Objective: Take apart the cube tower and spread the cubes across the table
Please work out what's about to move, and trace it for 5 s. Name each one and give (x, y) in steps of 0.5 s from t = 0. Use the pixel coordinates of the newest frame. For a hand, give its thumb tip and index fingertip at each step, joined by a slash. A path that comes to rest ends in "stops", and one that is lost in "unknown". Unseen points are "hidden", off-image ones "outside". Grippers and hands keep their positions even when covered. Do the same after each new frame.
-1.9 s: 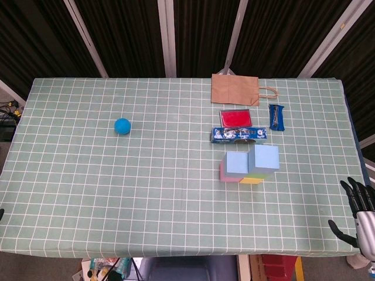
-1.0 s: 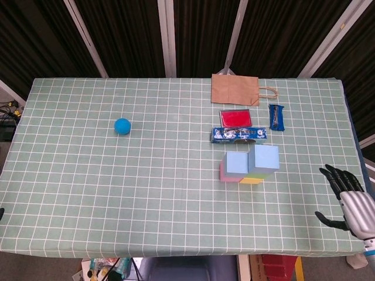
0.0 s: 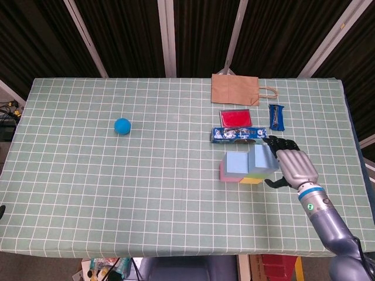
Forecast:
light blue cube: (263, 160) (265, 159) (271, 159) (270, 161) (269, 164) (267, 163) (276, 150) (307, 134) (311, 138) (291, 145) (290, 145)
right robot hand: (265, 181)/(263, 139) (250, 175)/(248, 137) (257, 169)/(255, 134) (258, 173)/(256, 139) (263, 180)/(258, 144) (263, 179)/(257, 144) (270, 163)/(270, 129) (299, 147)/(307, 114) (303, 148)/(312, 119) (292, 160)/(300, 123) (287, 167)/(290, 126)

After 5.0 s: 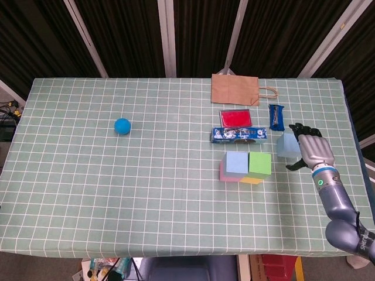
green cube: (257, 165) (257, 165) (257, 165) (257, 165) (260, 160) (299, 162) (315, 173) (308, 184) stops
right robot hand: (287, 167)/(290, 126) (283, 187)/(278, 145) (263, 181)/(262, 139) (257, 179)/(258, 138) (255, 170)/(258, 141) (295, 170)/(301, 142) (312, 180)/(320, 148) (306, 186)/(312, 149) (278, 184)/(280, 141) (243, 180)/(241, 138) (232, 179)/(229, 138)

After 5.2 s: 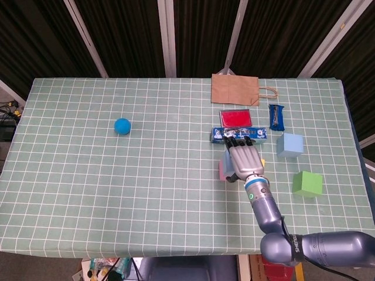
light blue cube: (234, 163) (235, 165) (244, 160) (266, 191) (269, 210) (269, 218) stops
yellow cube: (252, 169) (252, 169) (252, 169) (252, 169) (252, 169) (252, 169) (252, 169) (252, 169) (254, 170) (258, 172) (269, 170)
right robot hand: (227, 179)/(224, 138) (226, 179)/(223, 147) (238, 173)/(238, 146) (262, 202)/(259, 175) (268, 216)/(259, 183) (257, 202)/(252, 162) (248, 189)/(247, 150) (247, 182)/(246, 146) (249, 181)/(249, 147) (255, 180)/(256, 150) (266, 178)/(268, 148)

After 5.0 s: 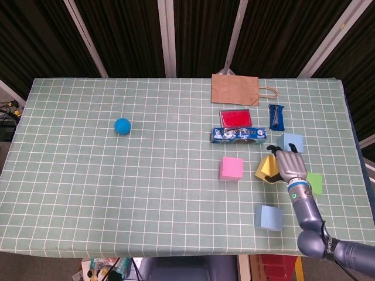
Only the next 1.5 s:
right robot hand: (266, 178)/(268, 148) (274, 180)/(275, 145) (297, 187)/(301, 145) (319, 199)/(327, 156)

